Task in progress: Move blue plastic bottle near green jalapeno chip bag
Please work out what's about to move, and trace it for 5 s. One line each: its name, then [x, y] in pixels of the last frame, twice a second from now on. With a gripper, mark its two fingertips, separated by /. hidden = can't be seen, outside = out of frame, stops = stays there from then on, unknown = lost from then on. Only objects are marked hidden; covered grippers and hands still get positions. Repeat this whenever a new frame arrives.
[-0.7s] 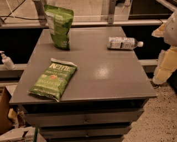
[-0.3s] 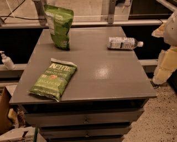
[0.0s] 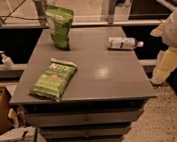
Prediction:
robot gripper: [155, 82]/[151, 34] [144, 77]/[142, 33] [136, 68]/[137, 29] [133, 59]/[136, 23] [135, 52]/[140, 16] [132, 53]/[138, 18] [128, 53]/[136, 22] [124, 53]/[134, 26] [122, 53]/[133, 27] [121, 52]/[131, 30] [122, 49]/[128, 35]

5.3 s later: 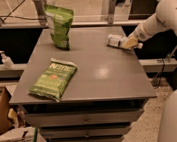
plastic bottle with blue and white label: [124, 42] [124, 42] [123, 42] [119, 46] [114, 49] [108, 56] [100, 67] [93, 74] [87, 78] [85, 80] [84, 80]
robot gripper: [124, 47]/[126, 39] [123, 46]/[126, 38] [123, 47]/[125, 39] [121, 50]/[122, 41] [118, 53]/[117, 43] [113, 61]/[112, 49] [106, 73]/[104, 59] [99, 80]/[96, 64] [94, 84]/[90, 69] [92, 86]/[88, 70] [92, 88]/[87, 66]

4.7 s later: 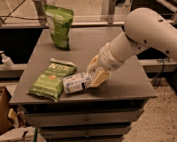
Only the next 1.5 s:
robot gripper: [91, 86]/[87, 70] [93, 89]/[87, 64] [95, 92]/[88, 58] [96, 94]/[88, 54]

